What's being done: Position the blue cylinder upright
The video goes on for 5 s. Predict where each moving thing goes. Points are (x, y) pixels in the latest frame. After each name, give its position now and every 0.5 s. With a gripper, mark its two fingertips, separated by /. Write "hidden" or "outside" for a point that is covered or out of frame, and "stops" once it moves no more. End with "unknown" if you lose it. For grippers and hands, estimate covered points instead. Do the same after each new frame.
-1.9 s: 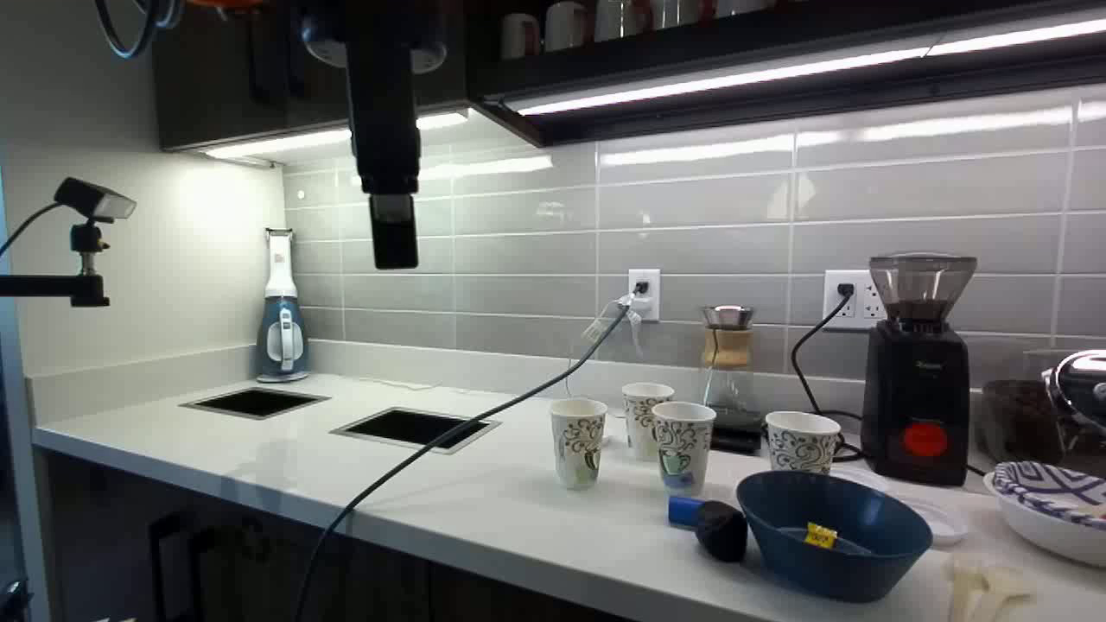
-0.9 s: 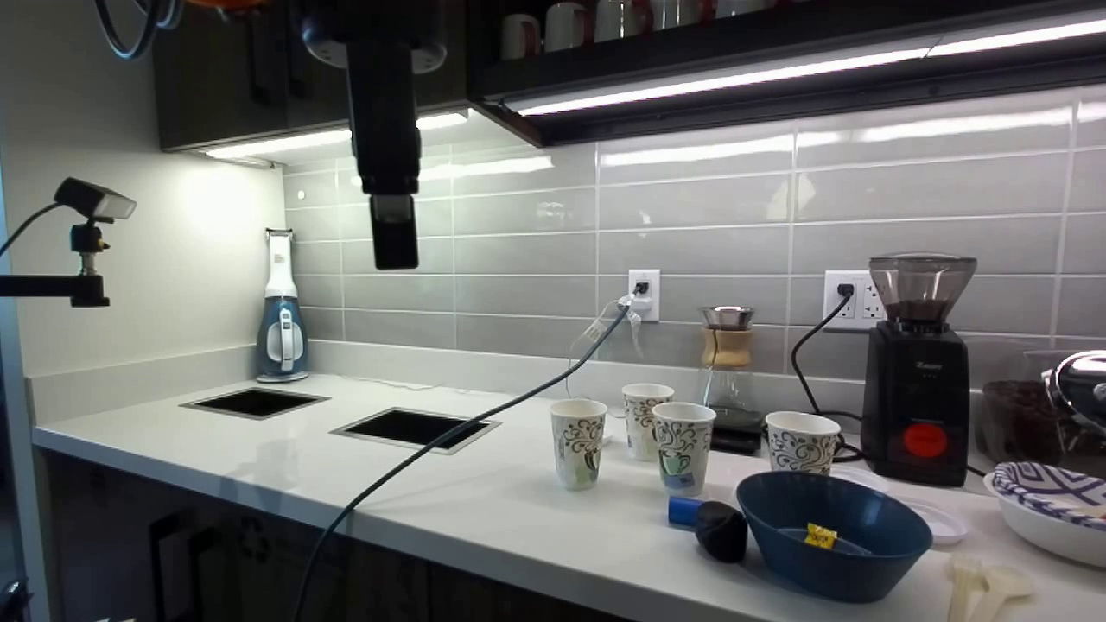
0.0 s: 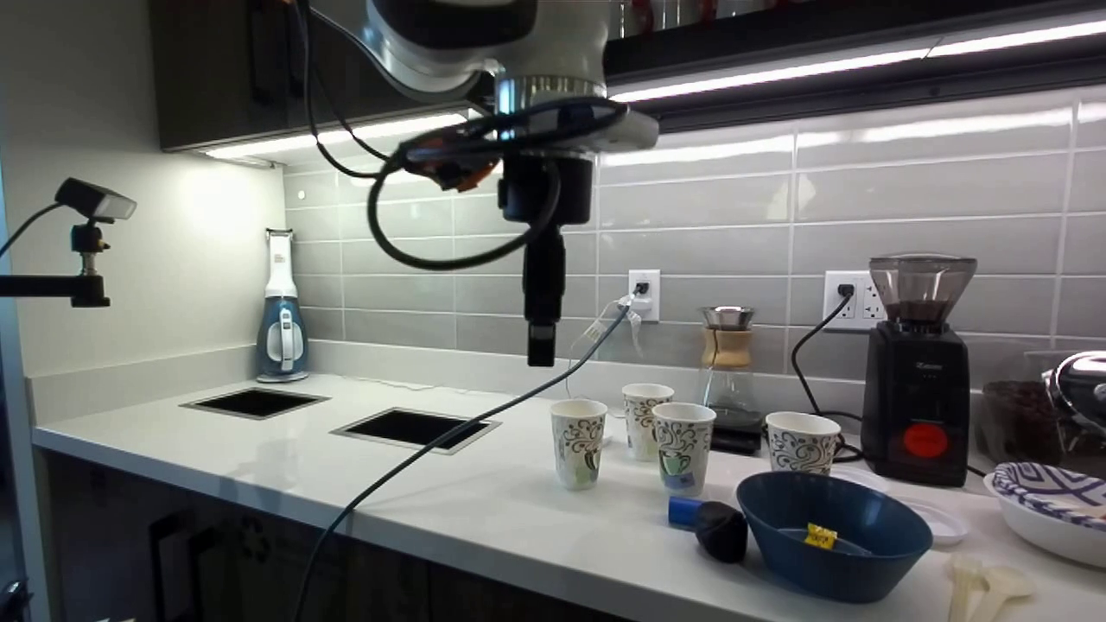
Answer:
blue cylinder: (689, 513) (689, 513) (689, 513) (689, 513) (689, 513) (689, 513) (689, 513) (689, 513) (691, 511) (671, 475) (603, 444)
gripper: (543, 365)/(546, 338) (606, 421)/(622, 388) (615, 430)/(631, 397) (616, 440)/(631, 406) (640, 465)/(650, 430) (659, 499)/(668, 462) (676, 516)/(683, 482) (680, 521)/(685, 499) (680, 518)/(682, 504) (657, 481)/(661, 470) (589, 449)/(594, 438)

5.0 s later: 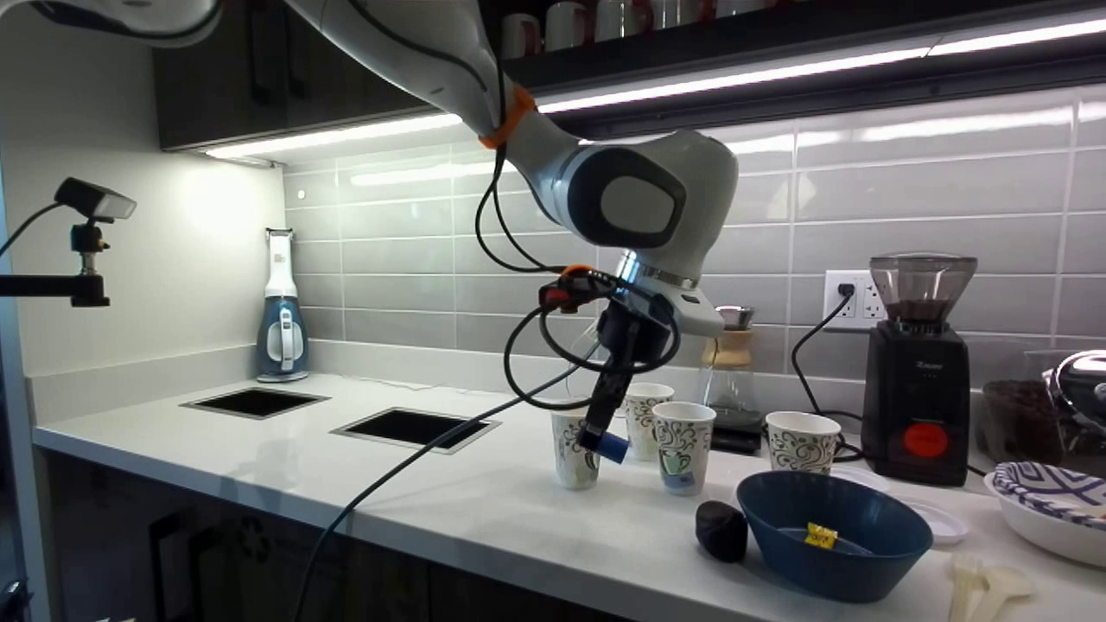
blue cylinder: (603, 444) (588, 456) (567, 461) (543, 464) (520, 466) (526, 486) (530, 489) (539, 492) stops
gripper: (589, 449)/(594, 438) (567, 467)/(573, 452) (539, 459)/(547, 443) (512, 467)/(522, 452) (506, 470)/(517, 455) (511, 489)/(523, 474) (514, 492)/(526, 478) (516, 501)/(542, 470) (526, 489)/(555, 449) (504, 420)/(524, 389) (492, 349)/(498, 341)

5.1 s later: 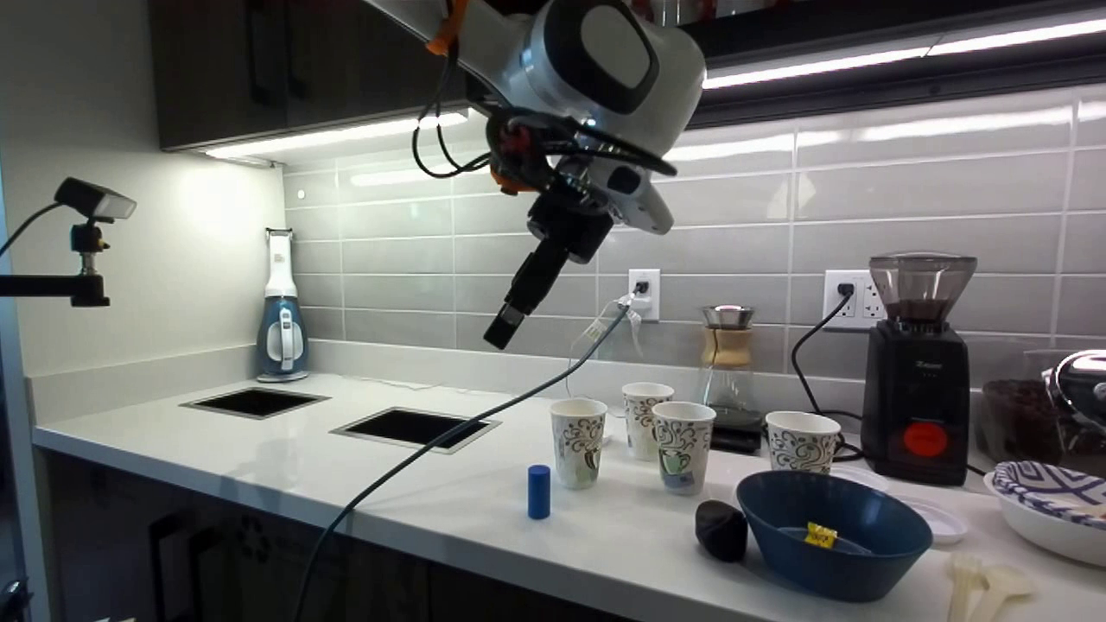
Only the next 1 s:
gripper: (493, 345)/(497, 340) (494, 328)/(490, 336) (559, 338)/(535, 334)

